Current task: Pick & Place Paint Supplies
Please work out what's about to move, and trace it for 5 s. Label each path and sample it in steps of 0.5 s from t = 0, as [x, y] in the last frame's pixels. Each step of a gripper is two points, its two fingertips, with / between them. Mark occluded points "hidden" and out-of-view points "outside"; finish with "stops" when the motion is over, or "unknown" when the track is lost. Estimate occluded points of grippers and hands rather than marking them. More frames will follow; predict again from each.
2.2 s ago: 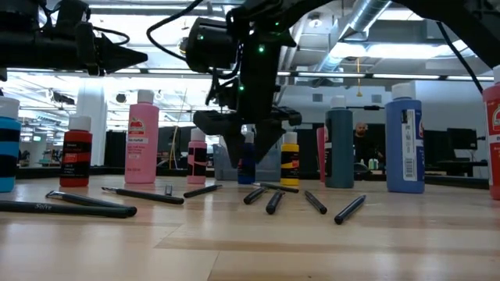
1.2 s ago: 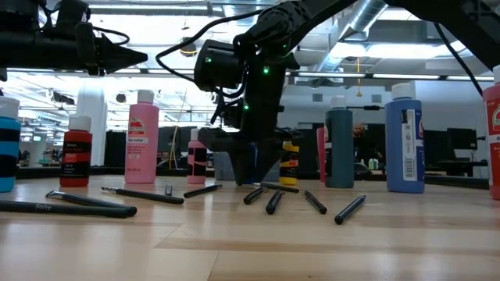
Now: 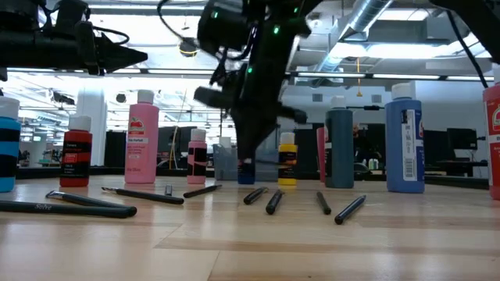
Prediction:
thin black paintbrush: [270, 162] [294, 123] [318, 84] hidden hidden hidden hidden hidden hidden hidden hidden
black paintbrush: [323, 203] [328, 203] [333, 204] stops
robot's right gripper: [240, 157]/[240, 157] [260, 57]/[260, 57] [309, 48]/[309, 48] [325, 84]/[325, 84] [323, 87]/[325, 88] [313, 55]/[322, 59] [306, 51]/[324, 60] [335, 109]/[367, 112] [338, 149]/[371, 149] [344, 183]/[380, 185] [355, 206]/[385, 208]

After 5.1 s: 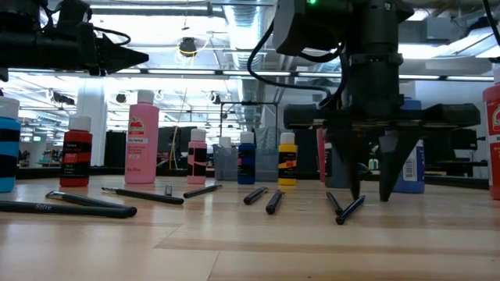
black paintbrush: [352, 209] [391, 210] [382, 144] [345, 81] [330, 76] [328, 98] hidden hidden hidden hidden hidden
robot's right gripper: [359, 207]/[381, 208] [373, 210]/[374, 210] [369, 153]/[369, 153] [319, 59]/[319, 59] [333, 45]/[333, 45] [326, 82]/[326, 82] [332, 99]/[333, 99] [312, 76]/[324, 79] [311, 65]/[329, 73] [316, 145]/[346, 148] [301, 190]/[330, 192]

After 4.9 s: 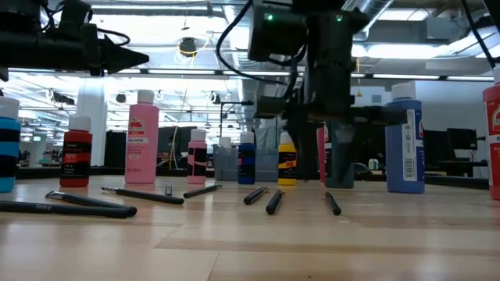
black paintbrush: [333, 204] [333, 204] [329, 178] [328, 151] [327, 125] [327, 99] hidden hidden hidden hidden hidden
robot's right gripper: [306, 181]/[335, 183] [319, 204]/[333, 204] [330, 192]/[330, 192] [312, 74]/[312, 74] [326, 43]/[326, 43] [323, 82]/[323, 82] [330, 102]/[331, 103] [313, 80]/[325, 85] [291, 73]/[309, 83] [260, 140]/[292, 148] [259, 164]/[292, 170]

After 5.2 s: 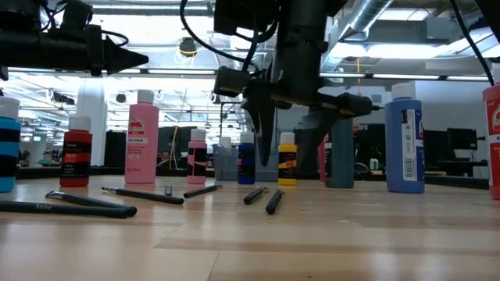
thick black paintbrush: [274, 201] [295, 204] [348, 210] [415, 217] [446, 222] [445, 221] [458, 220] [472, 219] [448, 215] [370, 164] [328, 85]
black paintbrush: [255, 195] [278, 195] [282, 189] [278, 183] [288, 189] [300, 190] stops
robot's right gripper: [265, 168]/[298, 173] [274, 205]/[302, 206] [292, 206]/[294, 206] [263, 154]/[263, 154] [301, 145]/[306, 145] [431, 129]/[481, 122] [456, 220]/outside [441, 233]/[459, 233] [413, 225]/[413, 225] [335, 151]/[335, 151] [316, 64]/[316, 64]

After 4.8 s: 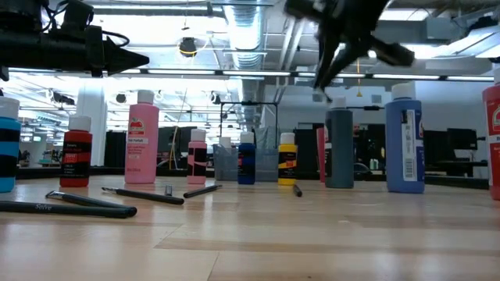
thick black paintbrush: [323, 94] [335, 71] [329, 86] [328, 106] hidden hidden hidden hidden hidden hidden hidden
robot's right gripper: [315, 89]/[315, 89] [331, 57]/[331, 57] [323, 74]/[323, 74] [326, 104]/[326, 104] [325, 108]/[330, 109] [320, 78]/[332, 84] [296, 70]/[312, 77] [286, 131]/[312, 134] [282, 158]/[306, 158] [278, 162]/[302, 163] [281, 176]/[303, 176]

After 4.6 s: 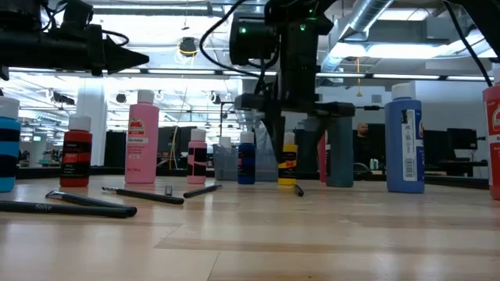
black paintbrush: [298, 190] [305, 190] [311, 190] [309, 178] [292, 106] [305, 59] [320, 83] [326, 112] hidden hidden hidden
robot's right gripper: [279, 163]/[303, 164] [280, 178]/[302, 179] [289, 190]/[302, 191] [296, 190]/[297, 190] [275, 84]/[275, 84] [299, 38]/[299, 38] [315, 69]/[315, 69] [330, 97]/[330, 97] [317, 76]/[327, 80] [271, 62]/[283, 69] [224, 116]/[246, 123]

